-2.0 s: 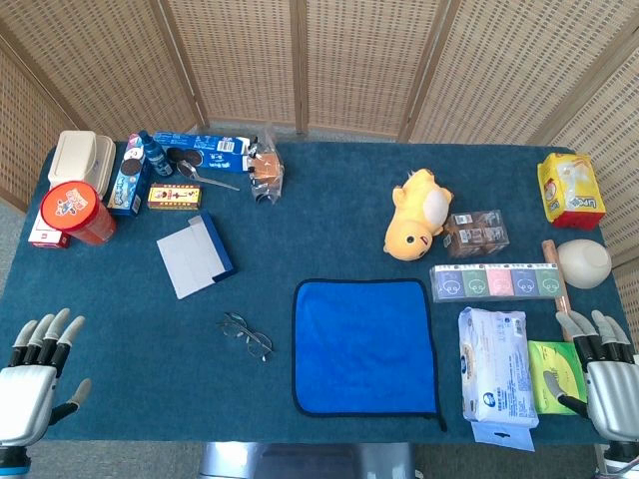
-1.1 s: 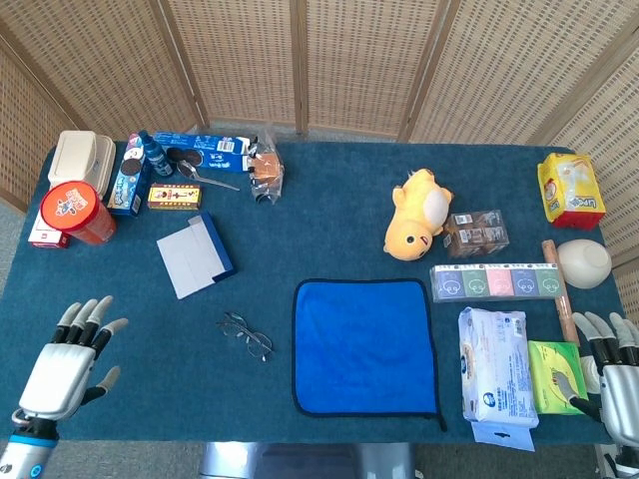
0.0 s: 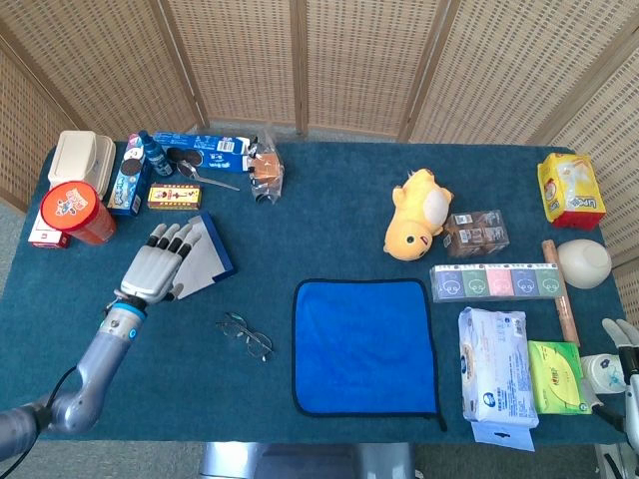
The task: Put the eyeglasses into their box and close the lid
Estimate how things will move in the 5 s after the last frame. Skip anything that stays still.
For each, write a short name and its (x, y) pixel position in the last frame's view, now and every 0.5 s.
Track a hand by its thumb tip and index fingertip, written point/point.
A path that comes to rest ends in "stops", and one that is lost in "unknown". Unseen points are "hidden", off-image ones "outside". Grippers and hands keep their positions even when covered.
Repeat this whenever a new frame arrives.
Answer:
blue folding glasses case: (196, 255) (196, 255) (202, 270) (220, 283) (231, 286) stops
thin-rimmed eyeglasses: (247, 336) (247, 336) (247, 336) (248, 336) (250, 334) (250, 334) (250, 334) (250, 334) (251, 334) (252, 330) (245, 319)
left hand: (181, 285)/(199, 236) (207, 268)/(225, 221) (234, 272)/(255, 230) (251, 283)/(278, 235) (248, 296)/(278, 246) (237, 320)/(262, 283) (235, 346)/(259, 319) (244, 342)/(266, 319) (255, 338)/(274, 315) (256, 334)/(270, 313) (244, 326)/(258, 301)
right hand: (584, 380)/(605, 320) (595, 381)/(621, 322) (606, 384)/(633, 326) (609, 388)/(637, 332) (607, 389)/(633, 332) (597, 385)/(623, 326) (597, 385)/(622, 326) (601, 387)/(629, 328) (609, 391)/(637, 333) stops

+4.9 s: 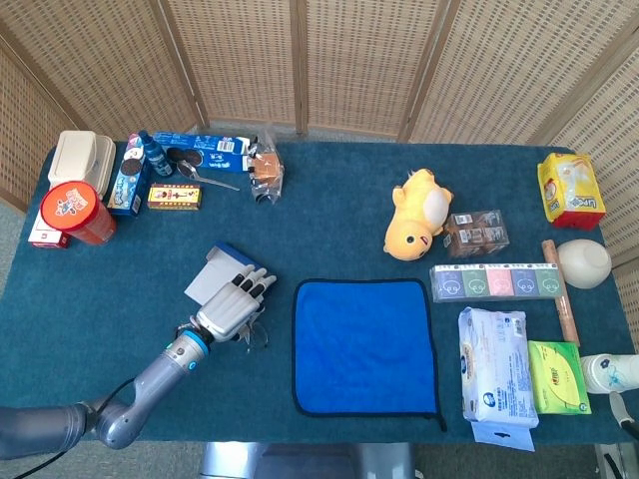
thin-rimmed eyeglasses: (248, 323) (233, 302) (233, 291) stops
left hand: (248, 330)/(262, 305) (232, 307)/(245, 283) (232, 293)/(247, 270) (232, 286)/(249, 261) (229, 294)/(248, 256) (226, 293)/(246, 248) (229, 278)/(247, 232) (236, 278)/(254, 232) (233, 277)/(250, 231) (223, 288)/(241, 242) (225, 293)/(245, 247)

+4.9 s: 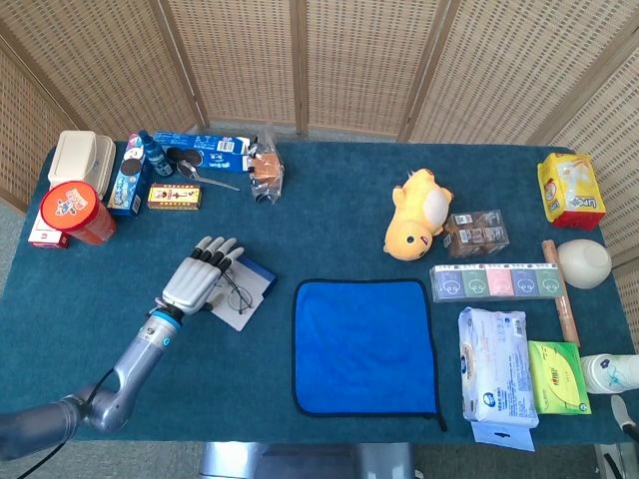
blue folding glasses case: (231, 286) (231, 286) (231, 286) (231, 286) (230, 287) (228, 291) (221, 311) (213, 333) (208, 353) (208, 371) (210, 382)
thin-rimmed eyeglasses: (231, 287) (234, 283) (241, 274) (242, 274) (243, 275) (241, 279) (232, 296) (222, 316) (215, 335) (212, 352) (213, 363)
left hand: (223, 295)/(243, 250) (234, 281)/(253, 236) (239, 272)/(257, 224) (235, 282)/(255, 234) (233, 292)/(254, 245) (234, 301)/(253, 257) (225, 317)/(243, 275) (213, 338)/(230, 295) (204, 358)/(221, 313) (200, 378)/(216, 329) (204, 389)/(221, 338)
right hand: (615, 396)/(637, 340) (618, 398)/(637, 342) (619, 398)/(637, 342) (618, 398)/(637, 342) (619, 398)/(637, 343) (620, 400)/(637, 344) (613, 399)/(636, 342) (592, 396)/(619, 336) (578, 393)/(599, 333) (560, 390)/(576, 329) (551, 388)/(564, 327)

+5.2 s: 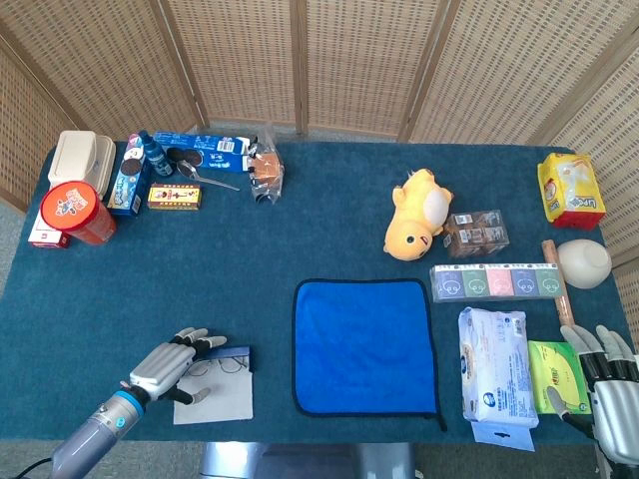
blue folding glasses case: (212, 385) (215, 393) (203, 406) (197, 412) stops
thin-rimmed eyeglasses: (215, 365) (222, 373) (210, 387) (201, 393) stops
left hand: (209, 390)/(226, 339) (225, 401)/(245, 350) (211, 414)/(230, 362) (195, 418)/(212, 364) (182, 415)/(195, 356) (167, 423)/(177, 365) (152, 453)/(168, 398) (152, 472)/(170, 411) (154, 477)/(174, 417) (159, 476)/(180, 416) (167, 472)/(192, 414)
right hand: (550, 389)/(562, 327) (554, 390)/(569, 329) (554, 390)/(570, 329) (553, 389)/(569, 329) (550, 387)/(565, 326) (538, 382)/(548, 321) (534, 384)/(541, 322) (537, 389)/(543, 327) (543, 392)/(550, 330) (552, 393)/(560, 330) (564, 395)/(577, 331)

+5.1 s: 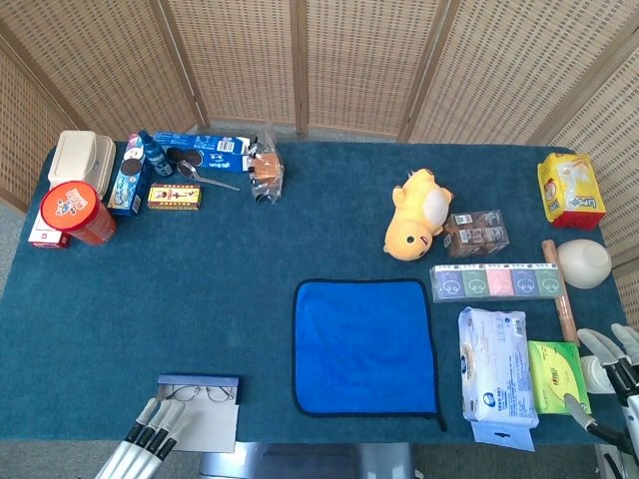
blue folding glasses case: (197, 412) (197, 412) (203, 402) (205, 396) (205, 391) (207, 386) (209, 371) (212, 363) stops
thin-rimmed eyeglasses: (201, 393) (201, 393) (208, 384) (211, 381) (211, 380) (214, 372) (216, 363) (216, 361) hidden hidden hidden
left hand: (168, 471)/(194, 414) (173, 463)/(198, 411) (172, 450)/(196, 399) (178, 432)/(191, 394) (184, 421)/(186, 392) (180, 415)/(186, 363) (183, 395)/(184, 345) (182, 364)/(186, 322) (183, 345)/(187, 303) (186, 340)/(188, 296) (184, 366)/(192, 324)
right hand: (566, 395)/(579, 331) (574, 398)/(588, 333) (575, 401)/(591, 336) (580, 403)/(599, 338) (584, 404)/(608, 339) (590, 403)/(612, 338) (593, 403)/(617, 339) (601, 405)/(629, 341) (604, 407)/(633, 343) (602, 406)/(631, 342) (598, 402)/(626, 338)

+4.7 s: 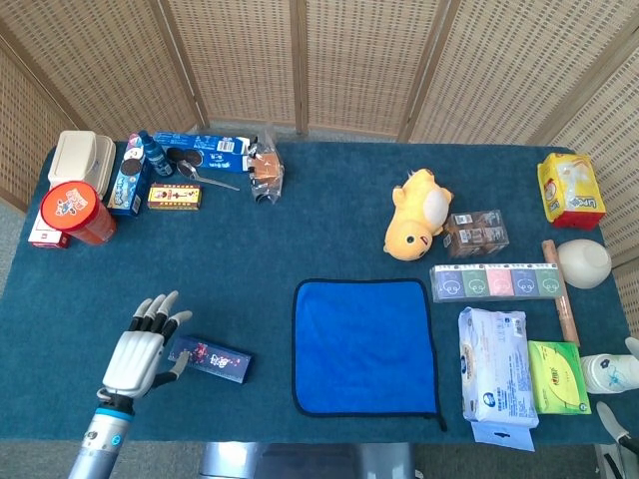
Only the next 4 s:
blue folding glasses case: (211, 359) (211, 359) (211, 359) (207, 350) (211, 322) (221, 296) stops
left hand: (187, 352)/(191, 313) (183, 377)/(193, 333) (202, 376)/(217, 336) (206, 365)/(216, 330) (211, 337)/(218, 303) (220, 311)/(228, 271) (206, 327)/(212, 276) (152, 366)/(146, 311) (103, 393)/(88, 336)
right hand: (599, 403)/(627, 339) (597, 401)/(625, 337) (605, 401)/(637, 339) (606, 400)/(637, 338) (606, 399)/(637, 338) (605, 399)/(637, 337) (595, 394)/(624, 330) (577, 383)/(594, 319) (556, 372)/(563, 309)

